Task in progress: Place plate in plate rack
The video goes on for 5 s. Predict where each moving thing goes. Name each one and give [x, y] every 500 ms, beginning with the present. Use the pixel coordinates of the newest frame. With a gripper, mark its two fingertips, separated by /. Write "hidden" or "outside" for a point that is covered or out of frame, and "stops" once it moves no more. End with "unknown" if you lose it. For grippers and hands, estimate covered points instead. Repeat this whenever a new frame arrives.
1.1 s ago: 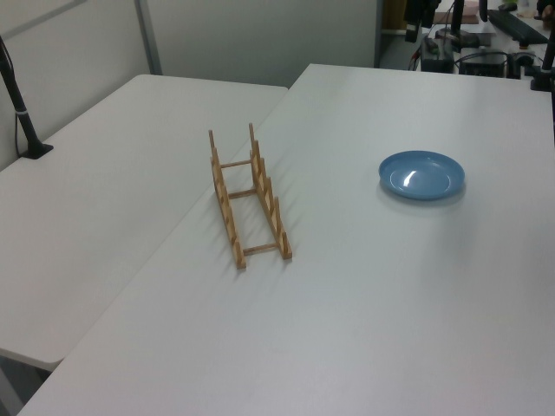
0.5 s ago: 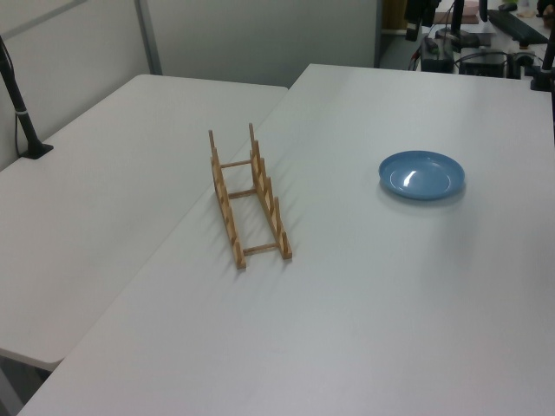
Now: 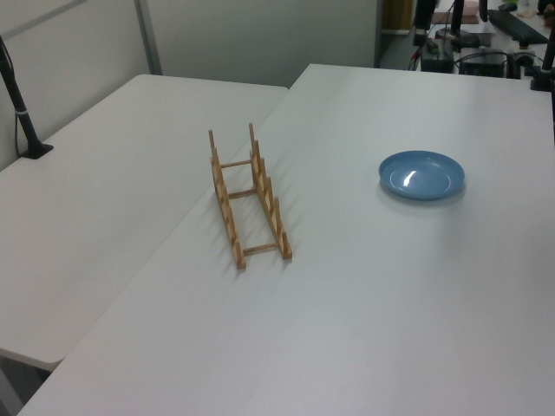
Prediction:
blue plate: [421, 175] [421, 175] [421, 175] [421, 175] [421, 174] [408, 173] [401, 167] [381, 123] [339, 73] [292, 58] [264, 63]
gripper: [424, 30]/[418, 46] [431, 51]/[433, 68] [430, 101]/[429, 118] [421, 130]/[420, 147] [420, 145]/[417, 156] [416, 153]/[415, 155] [406, 143]/[406, 144] [391, 95]/[391, 95] [351, 41]/[350, 42] [316, 22]/[315, 23] [301, 36]/[299, 37]

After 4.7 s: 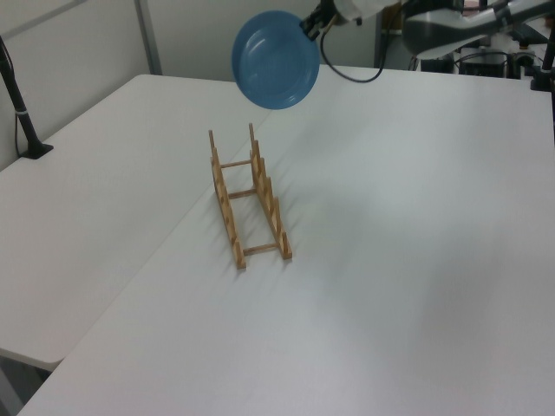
blue plate: [276, 60] [255, 66] [237, 76] [226, 92] [224, 103] [230, 123] [233, 132] stops
gripper: [305, 26]/[304, 27] [294, 40]/[292, 41] [273, 51]/[271, 52] [264, 67]/[263, 68] [260, 77]/[259, 78] [268, 78]/[253, 91] [284, 62]/[252, 82] [330, 42]/[294, 53] [418, 36]/[386, 51] [454, 27]/[432, 40] [429, 28]/[419, 40]

